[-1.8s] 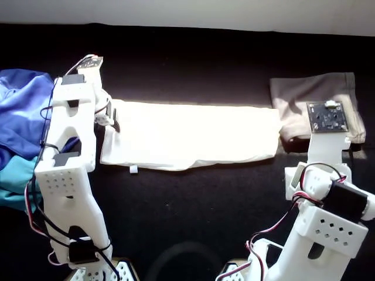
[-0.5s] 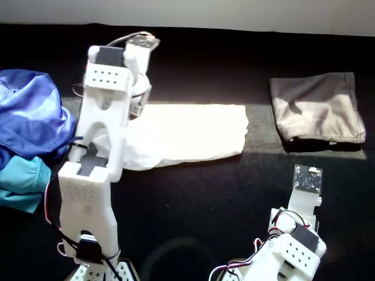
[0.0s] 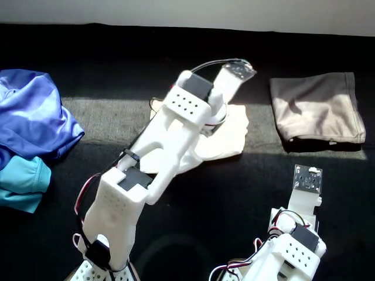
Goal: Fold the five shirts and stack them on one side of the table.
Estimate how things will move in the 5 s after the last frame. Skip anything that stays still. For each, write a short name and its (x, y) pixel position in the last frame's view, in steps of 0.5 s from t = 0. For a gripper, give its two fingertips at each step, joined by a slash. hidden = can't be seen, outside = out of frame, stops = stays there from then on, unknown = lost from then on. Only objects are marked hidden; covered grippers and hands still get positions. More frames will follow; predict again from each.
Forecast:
white shirt: (195, 135) (200, 132) (205, 128) (206, 128) (205, 131) stops
left gripper: (203, 136)/(199, 134) (214, 126)/(211, 124) (230, 124)/(226, 121) (229, 126)/(225, 123) (218, 133)/(213, 130) (221, 147)/(216, 144) (233, 135)/(229, 132) (181, 120)/(177, 119) (174, 119)/(170, 118) (168, 114)/(164, 113) (165, 111)/(161, 110)
right gripper: (291, 216)/(296, 218) (291, 216)/(296, 218) (291, 216)/(296, 218) (291, 216)/(296, 218) (291, 216)/(296, 218) (291, 216)/(296, 218) (291, 216)/(296, 218) (259, 186)/(263, 185) (244, 166)/(249, 165) (251, 160)/(256, 160) (252, 157)/(257, 156)

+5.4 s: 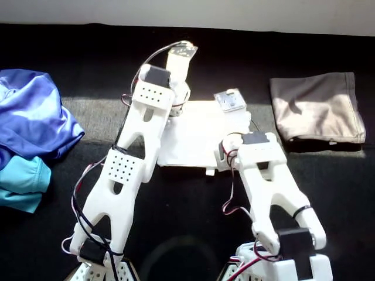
left gripper: (173, 122)/(169, 121) (170, 125)/(166, 124) (162, 122)/(158, 121) (156, 105)/(152, 104) (144, 143)/(140, 141) (156, 163)/(152, 161) (167, 167)/(163, 164) (168, 163)/(165, 161) (153, 151)/(149, 149) (136, 145)/(132, 143) (127, 146)/(123, 145)
right gripper: (230, 155)/(234, 155) (243, 166)/(248, 166) (255, 169)/(260, 169) (270, 116)/(275, 116) (236, 104)/(241, 104) (240, 103)/(245, 102) (239, 100)/(244, 99) (241, 105)/(246, 105) (243, 114)/(251, 113) (236, 117)/(248, 116) (229, 119)/(245, 117)

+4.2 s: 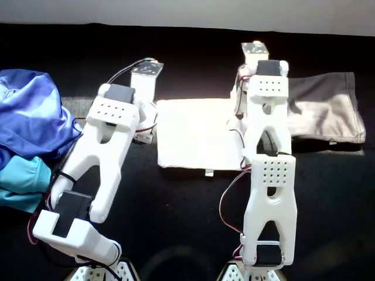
white shirt: (203, 133) (203, 133) (203, 133) (203, 133) (203, 133) (203, 133) (204, 133) (205, 132) (209, 131) (213, 128) (217, 126)
left gripper: (142, 144)/(138, 142) (133, 145)/(128, 144) (123, 146)/(119, 145) (118, 147)/(113, 146) stops
right gripper: (240, 116)/(250, 115) (233, 118)/(247, 116) (226, 120)/(244, 117) (223, 128)/(242, 125) (231, 126)/(250, 124) (232, 127)/(250, 124) (230, 127)/(245, 125) (229, 128)/(239, 126) (232, 126)/(241, 124) (237, 124)/(244, 123) (242, 122)/(247, 121)

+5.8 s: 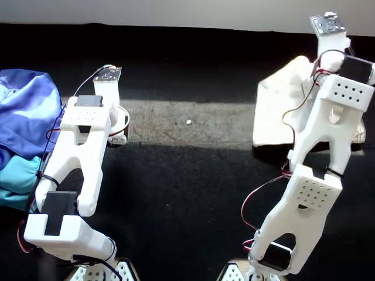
white shirt: (298, 104) (317, 100) (317, 100) (319, 105) stops
blue shirt: (32, 117) (32, 117) (32, 117) (32, 117) (32, 117) (32, 117) (32, 117) (32, 117) (32, 117) (32, 117) (49, 113)
left gripper: (118, 147)/(113, 146) (118, 147)/(113, 146) (118, 147)/(113, 146) (118, 147)/(113, 146) (96, 139)/(91, 139) (56, 140)/(47, 143) (21, 154)/(9, 162) (12, 155)/(1, 167) outside (21, 142)/(17, 145) (90, 141)/(86, 141)
right gripper: (312, 97)/(316, 97) (336, 96)/(341, 97) (335, 98)/(340, 98) (336, 98)/(345, 99) (338, 93)/(352, 95) (337, 85)/(353, 88) (322, 93)/(338, 96) (305, 120)/(321, 124) (297, 145)/(313, 149) stops

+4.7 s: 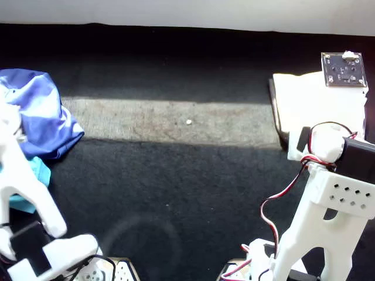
blue shirt: (32, 117) (60, 110) (81, 125) (97, 137) (97, 137) (101, 136) (118, 130) (149, 124) (180, 119) stops
left gripper: (21, 142)/(17, 145) (136, 140)/(131, 139) (140, 135)/(126, 134) (122, 134)/(101, 137) (32, 157)/(17, 167) (11, 173)/(3, 184) (32, 169)/(19, 179) (64, 169)/(47, 175) (112, 174)/(94, 172) (140, 174)/(122, 169) (130, 161)/(122, 158)
right gripper: (297, 145)/(313, 149) (296, 146)/(312, 150) (289, 152)/(305, 155) (264, 160)/(281, 160) (179, 181)/(192, 171) (150, 190)/(160, 179) (199, 148)/(206, 143) (251, 116)/(256, 116) (268, 104)/(279, 104) (259, 104)/(275, 105) (258, 113)/(274, 113)

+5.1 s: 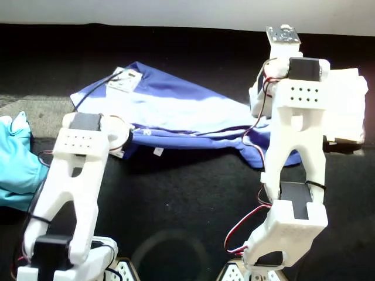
blue shirt: (179, 115) (172, 124) (165, 132) (165, 131) (166, 126) (168, 122) stops
left gripper: (126, 158)/(121, 156) (114, 185)/(110, 183) (120, 172)/(101, 169) (134, 178)/(115, 167) (123, 143)/(107, 135) (115, 128)/(102, 121) (114, 129)/(105, 125) (113, 131)/(107, 128) (109, 126)/(104, 124) (105, 120)/(100, 118) (104, 120)/(99, 118)
right gripper: (257, 115)/(274, 115) (254, 130)/(271, 129) (242, 160)/(254, 158) (241, 160)/(246, 159) (241, 161)/(247, 160) (242, 161)/(248, 160) stops

